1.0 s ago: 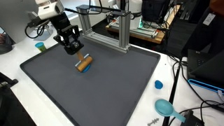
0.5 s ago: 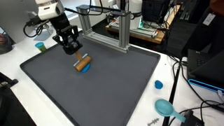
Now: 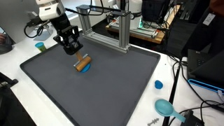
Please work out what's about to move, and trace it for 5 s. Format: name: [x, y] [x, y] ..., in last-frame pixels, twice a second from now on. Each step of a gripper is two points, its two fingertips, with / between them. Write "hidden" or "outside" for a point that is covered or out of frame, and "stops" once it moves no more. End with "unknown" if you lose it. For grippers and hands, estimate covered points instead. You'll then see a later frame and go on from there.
wooden roller with black grip block: [79, 57] [79, 57] [79, 57] [79, 58] [80, 58] [80, 58] [81, 59] [81, 59] [83, 60] [88, 61] [98, 63]
gripper: [72, 50]/[78, 46] [72, 50]/[78, 46] [72, 51]/[78, 46] [72, 51]/[78, 47] [73, 51]/[78, 47] [73, 52]/[78, 47] [73, 52]/[78, 48] [74, 53]/[79, 48] [76, 53]/[80, 49] [78, 54]/[82, 49] [94, 60]/[97, 54]

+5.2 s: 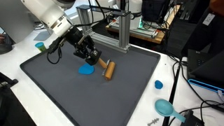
wooden roller with black grip block: [102, 64] [93, 61] [98, 55] [101, 36] [101, 29] [101, 25] [104, 22] [107, 20] [107, 20] [109, 18] [110, 17]
gripper: [94, 60]/[97, 54] [85, 53]/[89, 48] [96, 49]/[101, 45] [95, 22]/[104, 20] [95, 17]/[103, 15] [94, 13]/[104, 12] [99, 7]/[107, 7] [102, 7]/[109, 8] [102, 9]/[110, 9] [104, 5]/[111, 6] [106, 5]/[112, 6]

